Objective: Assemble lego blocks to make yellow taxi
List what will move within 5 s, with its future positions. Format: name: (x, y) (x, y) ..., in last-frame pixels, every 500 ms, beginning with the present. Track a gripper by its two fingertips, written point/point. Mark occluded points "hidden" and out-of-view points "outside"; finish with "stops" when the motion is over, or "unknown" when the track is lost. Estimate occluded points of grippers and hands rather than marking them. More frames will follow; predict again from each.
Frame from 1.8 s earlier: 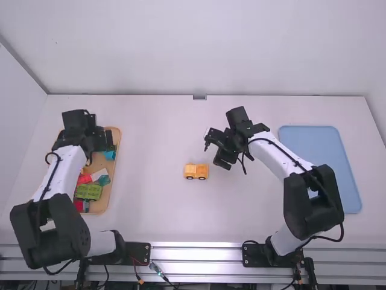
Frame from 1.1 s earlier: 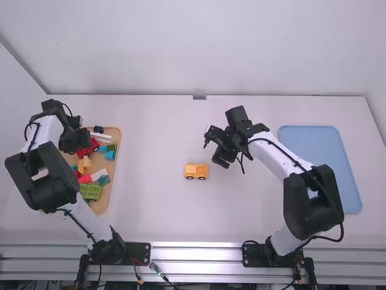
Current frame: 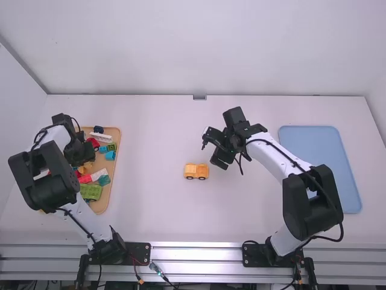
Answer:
robot's left gripper: (84, 163)/(94, 160) (83, 162)/(93, 158) (84, 162)/(94, 158) (84, 163)/(94, 159) (87, 165)/(96, 161) (89, 166)/(97, 162) (90, 165)/(96, 162) (91, 164)/(96, 162) (90, 161)/(94, 160) (90, 136)/(94, 135) (151, 127)/(155, 130)
robot's right gripper: (212, 162)/(221, 141) (214, 163)/(222, 142) (214, 163)/(223, 142) (214, 163)/(223, 142) (214, 163)/(223, 142) (214, 163)/(223, 142) (214, 163)/(223, 142) (214, 163)/(223, 142) (213, 162)/(222, 140) (197, 137)/(211, 118) (190, 125)/(199, 112)

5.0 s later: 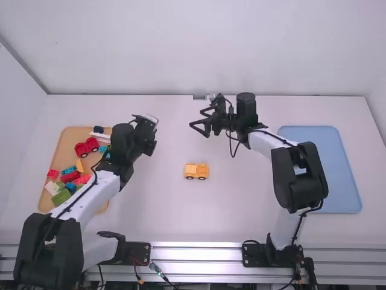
yellow square brick: hidden (176, 129) (182, 126) (182, 127) (198, 137) (217, 148) (226, 169) (225, 168) (222, 170) stops
robot's left gripper: (151, 127)/(155, 130) (173, 130)/(177, 133) (180, 128)/(183, 130) (181, 128)/(185, 131) (175, 125)/(193, 140) (146, 114)/(167, 124) (144, 114)/(165, 123) (145, 117)/(165, 126) stops
robot's right gripper: (190, 125)/(199, 112) (176, 135)/(180, 125) (175, 130)/(181, 122) (175, 127)/(178, 124) (178, 127)/(181, 125) (211, 142)/(217, 140) (226, 165)/(233, 168) (226, 164)/(229, 170) (225, 167)/(226, 173) (225, 166)/(227, 174) (226, 161)/(231, 183)

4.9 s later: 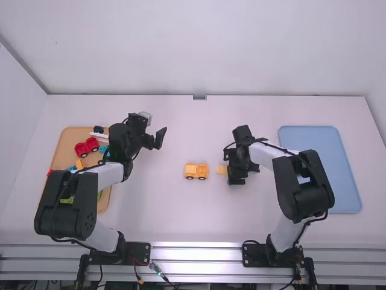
robot's left gripper: (145, 119)/(166, 128) (144, 120)/(165, 128) (136, 125)/(158, 128) (130, 128)/(153, 129) (147, 127)/(167, 137) (183, 147)/(186, 171) (193, 151)/(193, 175) stops
robot's right gripper: (225, 160)/(229, 182) (234, 141)/(245, 162) (251, 100)/(273, 109) (233, 111)/(250, 100) (214, 150)/(213, 126) (210, 167)/(208, 144) (217, 174)/(220, 151) (220, 178)/(225, 157) (220, 177)/(224, 158) (221, 173)/(223, 162) (222, 171)/(223, 165)

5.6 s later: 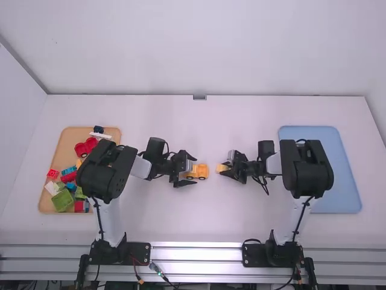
yellow square brick: (222, 169) (222, 166) (212, 167) (206, 169) (203, 171) stops
robot's left gripper: (197, 160)/(197, 182) (199, 164)/(198, 178) (198, 165)/(197, 181) (198, 169)/(197, 180) stops
robot's right gripper: (220, 172)/(221, 166) (220, 169)/(221, 163) (211, 172)/(211, 166) (205, 174)/(205, 168) (203, 175)/(203, 169) (201, 176)/(201, 170) (201, 175)/(201, 169) (202, 178)/(202, 166) (201, 175)/(201, 166) (201, 174)/(201, 167) (199, 177)/(199, 163)

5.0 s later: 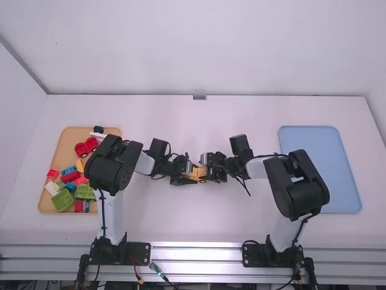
robot's left gripper: (198, 169)/(197, 182) (198, 169)/(197, 182) (198, 169)/(197, 182) (199, 169)/(198, 182) (199, 167)/(198, 180) (199, 165)/(198, 182) (195, 160)/(196, 181) (167, 150)/(173, 166) (101, 148)/(117, 143) (70, 170)/(91, 157) (73, 171)/(90, 163)
robot's right gripper: (199, 177)/(199, 163) (204, 167)/(204, 167) (200, 171)/(200, 171) (201, 172)/(201, 172) (199, 168)/(199, 168) (214, 161)/(221, 140) (214, 160)/(222, 140) (210, 162)/(218, 141) (210, 159)/(218, 138) (209, 155)/(218, 134) (208, 151)/(218, 131)

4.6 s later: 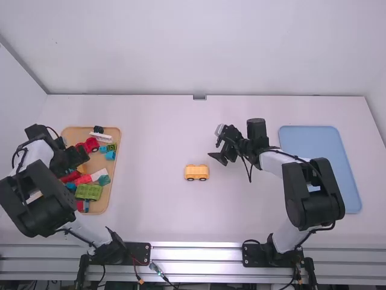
yellow sloped brick: (80, 166) (80, 166) (80, 166) (80, 166) (80, 166) (81, 167) hidden hidden hidden hidden (117, 124)
robot's left gripper: (67, 173)/(88, 159) (75, 169)/(91, 162) (72, 171)/(86, 164) (76, 169)/(88, 163) (75, 170)/(87, 163) (77, 169)/(88, 162) (79, 172)/(91, 165) (79, 172)/(90, 166) (82, 170)/(87, 168) (79, 163)/(83, 161) (127, 126)/(132, 126)
robot's right gripper: (209, 154)/(218, 133) (209, 151)/(219, 131) (209, 151)/(219, 131) (209, 151)/(219, 131) (209, 151)/(219, 132) (209, 152)/(219, 133) (209, 152)/(219, 133) (210, 152)/(220, 132) (210, 152)/(220, 132) (204, 144)/(215, 125) (187, 127)/(200, 114)

